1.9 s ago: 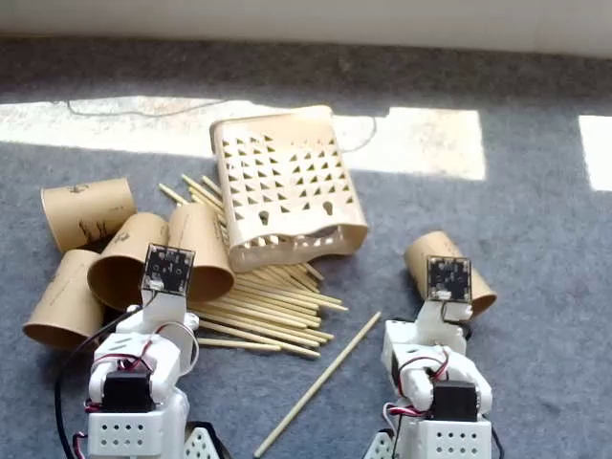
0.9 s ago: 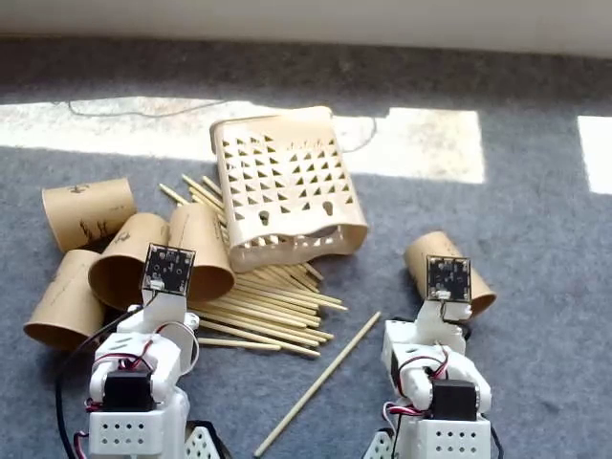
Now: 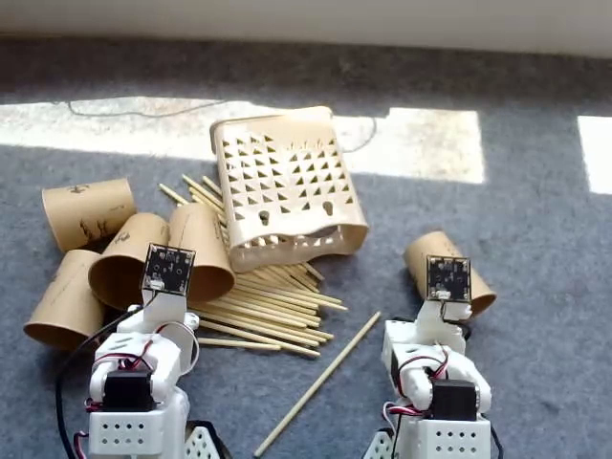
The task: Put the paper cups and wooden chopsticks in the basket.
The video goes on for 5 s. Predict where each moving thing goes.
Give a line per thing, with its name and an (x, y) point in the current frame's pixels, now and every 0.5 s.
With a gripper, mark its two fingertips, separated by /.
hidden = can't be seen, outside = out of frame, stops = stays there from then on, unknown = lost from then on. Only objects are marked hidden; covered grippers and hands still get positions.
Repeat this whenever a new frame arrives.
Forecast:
beige plastic basket: (288, 188) (288, 188) (288, 188) (288, 188) (288, 188) (284, 186) (277, 181) (271, 177) (287, 184) (311, 193) (338, 202)
brown paper cup: (69, 300) (69, 300) (69, 300) (69, 300) (69, 300) (61, 299) (48, 296) (35, 294) (9, 259) (3, 251) (2, 249)
brown paper cup: (130, 262) (130, 262) (130, 262) (130, 262) (130, 262) (124, 264) (114, 268) (104, 273) (84, 275) stops
brown paper cup: (199, 253) (199, 253) (199, 253) (199, 253) (199, 253) (192, 254) (181, 255) (170, 256) (147, 258) stops
right gripper: (428, 321)/(438, 321) (426, 321)/(435, 321) (441, 316)/(450, 317) (415, 291)/(432, 287) (390, 266)/(414, 258) (371, 248)/(394, 239) (356, 234)/(373, 228) (340, 220)/(352, 216) (356, 214)/(367, 211) (383, 201)/(394, 199) (412, 186)/(423, 187)

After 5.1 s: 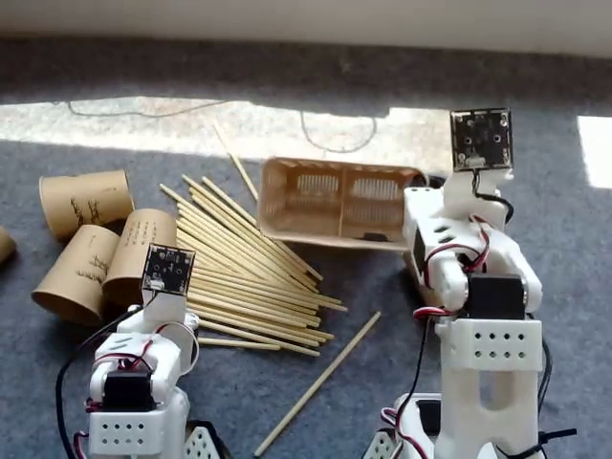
beige plastic basket: (343, 204) (355, 197) (361, 165) (362, 157) stops
brown paper cup: (448, 277) (448, 277) (448, 277) (448, 277) (448, 277) (448, 277) (447, 273) (443, 267) (437, 262) stops
right gripper: (418, 184)/(429, 185) (427, 187)/(439, 188) (435, 180)/(460, 181) (437, 189)/(468, 189) (439, 228)/(469, 227) (448, 283)/(475, 285) (448, 299)/(473, 302) (447, 301)/(468, 305) (450, 301)/(467, 304) (459, 302)/(474, 305) (474, 306)/(489, 310)

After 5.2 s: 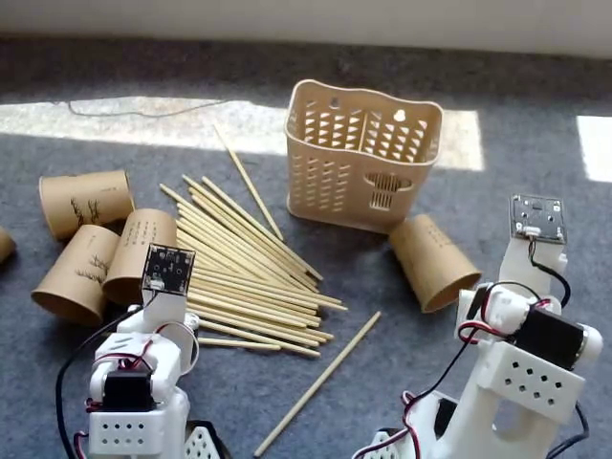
brown paper cup: (434, 263) (434, 263) (434, 263) (434, 263) (439, 261) (445, 260) (447, 268) (451, 285) (456, 300) (453, 298) (442, 296)
right gripper: (482, 310)/(497, 315) (486, 312)/(507, 318) (466, 310)/(490, 314) (440, 307)/(465, 307) (432, 303)/(448, 303) (440, 303)/(448, 303) (449, 312)/(456, 310) (461, 325)/(469, 321) (475, 333)/(483, 329) (469, 321)/(477, 317) (454, 312)/(461, 308)

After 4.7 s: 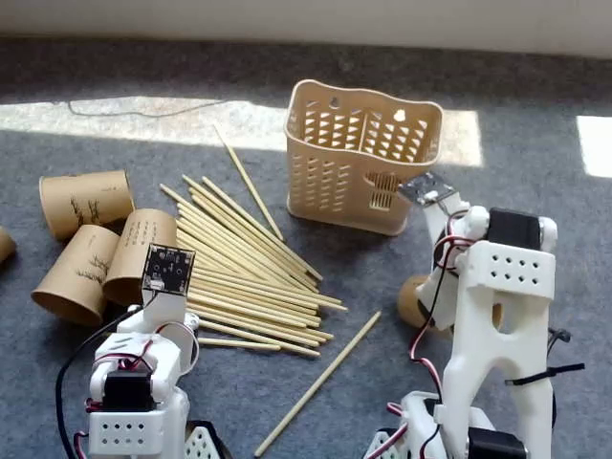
brown paper cup: (449, 300) (435, 292) (433, 275) (435, 279) (453, 249) (472, 219) (490, 179) (514, 124) (468, 86) (439, 104) (411, 122)
right gripper: (462, 317)/(470, 314) (447, 307)/(454, 303) (457, 293)/(465, 289) (455, 304)/(463, 300) (463, 280)/(472, 277) (471, 256)/(481, 254) (483, 223)/(494, 223) (505, 179)/(517, 179) (465, 120)/(476, 118) (454, 127)/(464, 123) (443, 135)/(451, 129)

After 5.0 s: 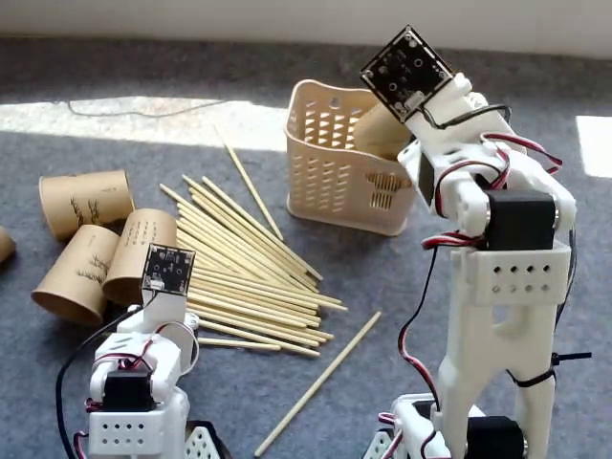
brown paper cup: (411, 122) (411, 121) (411, 119) (410, 117) (409, 116) (407, 115) (410, 116) (417, 118) (409, 130) (397, 144) (395, 146)
right gripper: (443, 135)/(451, 129) (439, 133)/(453, 128) (436, 130)/(455, 127) (432, 128)/(457, 125) (428, 128)/(452, 125) (424, 127)/(446, 124) (422, 129)/(441, 124) (424, 132)/(437, 127) (417, 143)/(433, 135) (408, 156)/(428, 144) (409, 204)/(430, 194)

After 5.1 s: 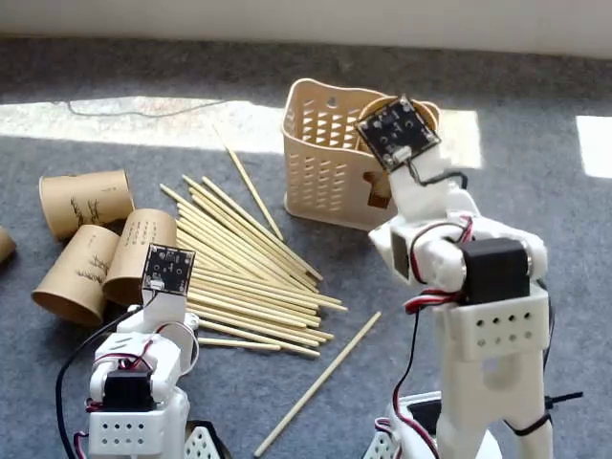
brown paper cup: (142, 258) (142, 258) (142, 258) (142, 258) (142, 258) (142, 258) (142, 258) (142, 258) (142, 258) (147, 256) (164, 248)
left gripper: (157, 314)/(166, 315) (157, 314)/(166, 315) (157, 314)/(166, 315) (157, 314)/(166, 315) (157, 314)/(166, 315) (150, 311)/(159, 312) (117, 294)/(127, 295) (105, 278)/(116, 282) (103, 289)/(120, 302) (108, 282)/(127, 296) (128, 277)/(137, 284)
right gripper: (409, 215)/(430, 206) (389, 271)/(406, 265) (388, 284)/(401, 282) (385, 298)/(396, 296) (384, 310)/(394, 308) (384, 317)/(394, 316) stops

